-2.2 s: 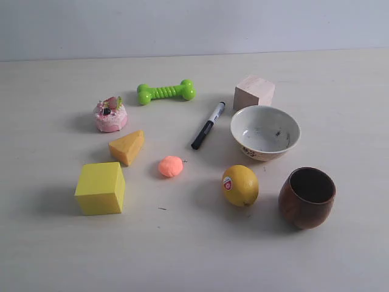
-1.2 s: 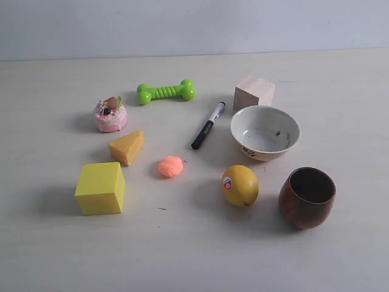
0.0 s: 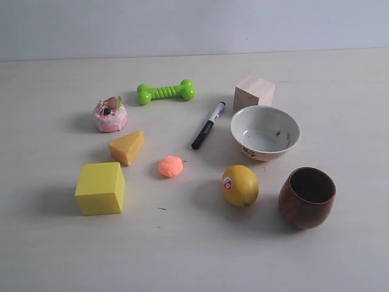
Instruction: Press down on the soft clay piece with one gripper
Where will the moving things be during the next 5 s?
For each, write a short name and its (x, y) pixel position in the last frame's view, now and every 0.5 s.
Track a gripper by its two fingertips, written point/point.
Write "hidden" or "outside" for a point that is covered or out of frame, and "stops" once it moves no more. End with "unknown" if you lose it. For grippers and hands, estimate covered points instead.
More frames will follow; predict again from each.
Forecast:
robot's right gripper: outside outside outside outside (238, 44)/(238, 44) (185, 69)/(185, 69) (162, 123)/(162, 123) (157, 122)/(158, 122) (155, 122)/(155, 122) (165, 134)/(165, 134) (174, 147)/(174, 147)

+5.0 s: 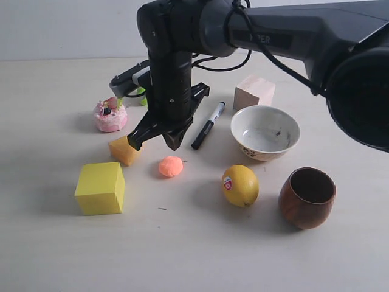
robot's right gripper: (174, 147)/(174, 147) (175, 151)/(175, 151) (171, 154)/(171, 154) (171, 163)/(171, 163) (172, 168)/(172, 168) (172, 171)/(172, 171) (171, 170)/(171, 170) (171, 172)/(171, 171) (172, 176)/(172, 176) (172, 176)/(172, 175) (170, 170)/(170, 170)

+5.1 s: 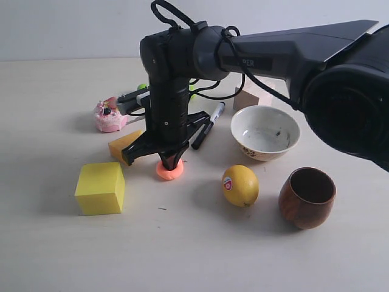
salmon-pink clay piece: (170, 169) (168, 162) (165, 159) (166, 161) (166, 164) (166, 164) (165, 164) (165, 164) (163, 159) (163, 158) (166, 164)
robot's right gripper: (170, 170)/(170, 170) (168, 163)/(168, 163) (165, 159)/(165, 159) (166, 165)/(167, 164) (163, 167)/(170, 163) (161, 168)/(173, 162) (159, 169)/(173, 162) (162, 168)/(171, 163) (158, 158)/(167, 153) (161, 158)/(167, 155) (165, 169)/(173, 164)

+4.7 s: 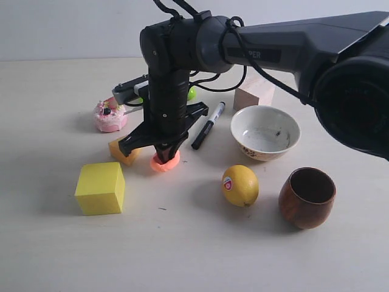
robot's right gripper: (163, 161)/(169, 158) (161, 171)/(175, 164) (164, 169)/(173, 164) (158, 172)/(175, 163) (163, 169)/(172, 164) (162, 162)/(168, 159) (162, 154)/(168, 151) (166, 107)/(166, 107) (172, 107)/(172, 106) (174, 46)/(174, 46) (243, 6)/(243, 6)

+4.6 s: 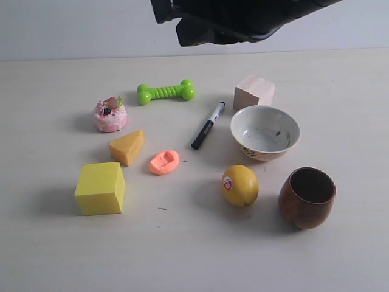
robot's right gripper: (179, 41)/(180, 41) outside outside outside outside outside outside outside stops

